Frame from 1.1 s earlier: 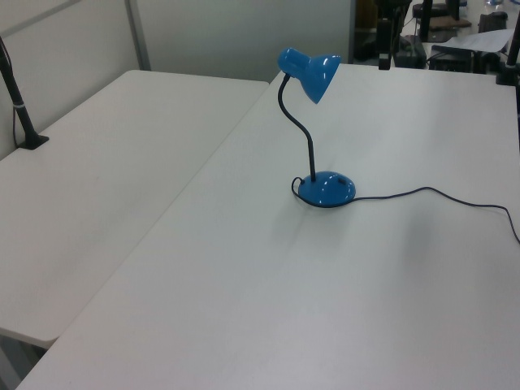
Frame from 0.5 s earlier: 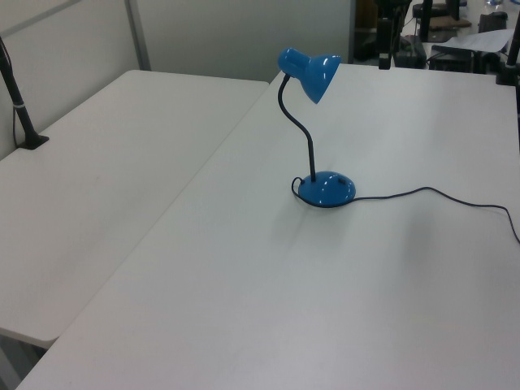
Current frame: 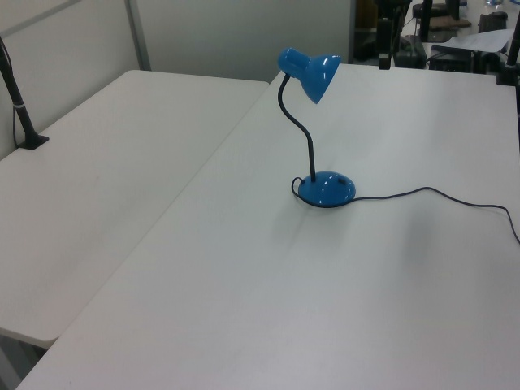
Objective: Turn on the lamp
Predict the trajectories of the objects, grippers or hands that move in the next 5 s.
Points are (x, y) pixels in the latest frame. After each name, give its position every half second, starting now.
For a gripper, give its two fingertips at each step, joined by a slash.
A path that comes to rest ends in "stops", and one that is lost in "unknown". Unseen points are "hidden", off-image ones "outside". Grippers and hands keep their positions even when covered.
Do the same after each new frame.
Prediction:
gripper: (394, 52)/(385, 69) (394, 52)/(385, 69) (391, 62)/(387, 70) (388, 68)/(388, 68) (378, 89)/(378, 90) (380, 133)/(380, 133) (374, 161)/(374, 161) (354, 174)/(354, 174) (344, 175)/(344, 175) (339, 178)/(339, 178) (336, 178)/(336, 178)

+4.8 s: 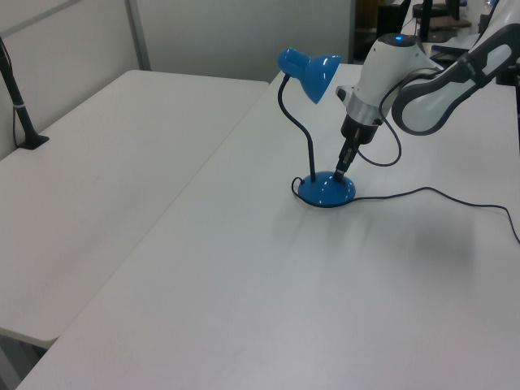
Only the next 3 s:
gripper: (338, 178)/(338, 178) (336, 178)/(336, 178) (345, 179)/(345, 179) (369, 164)/(369, 164) (378, 107)/(378, 107) (382, 72)/(377, 82) (392, 54)/(381, 69)

